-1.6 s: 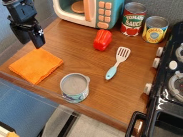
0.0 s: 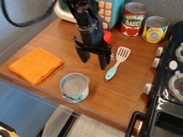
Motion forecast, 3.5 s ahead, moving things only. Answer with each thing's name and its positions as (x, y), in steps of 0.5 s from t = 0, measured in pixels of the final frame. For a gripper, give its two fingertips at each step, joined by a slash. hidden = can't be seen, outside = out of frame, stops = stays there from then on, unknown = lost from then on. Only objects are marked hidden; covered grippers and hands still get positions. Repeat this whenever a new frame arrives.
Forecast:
white spatula with blue handle: (118, 62) (119, 62) (121, 63) (109, 47) (86, 28) (63, 24) (61, 30) (61, 32)
black robot gripper: (85, 62)/(103, 69) (96, 73)/(113, 80) (103, 76)/(114, 80) (93, 60)/(100, 63) (69, 40)/(77, 43) (49, 35)/(56, 38) (46, 37)/(55, 40) (42, 33)/(56, 37)

